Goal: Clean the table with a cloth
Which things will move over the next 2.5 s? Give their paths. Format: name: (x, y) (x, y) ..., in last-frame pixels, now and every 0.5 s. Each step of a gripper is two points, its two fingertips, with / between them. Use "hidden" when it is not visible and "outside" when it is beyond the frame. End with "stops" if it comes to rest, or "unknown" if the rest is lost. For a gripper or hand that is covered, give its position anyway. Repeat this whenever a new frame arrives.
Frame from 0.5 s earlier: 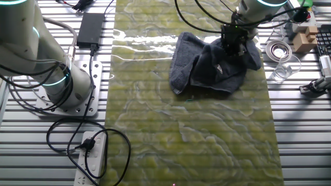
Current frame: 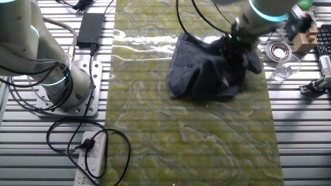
dark gray cloth: (212, 67) (210, 82) (209, 84) (209, 86) stops
black robot gripper: (227, 60)/(231, 63) (224, 81)/(229, 83) (221, 79)/(234, 88) (217, 78)/(238, 92) (222, 67)/(245, 84) (226, 59)/(250, 76)

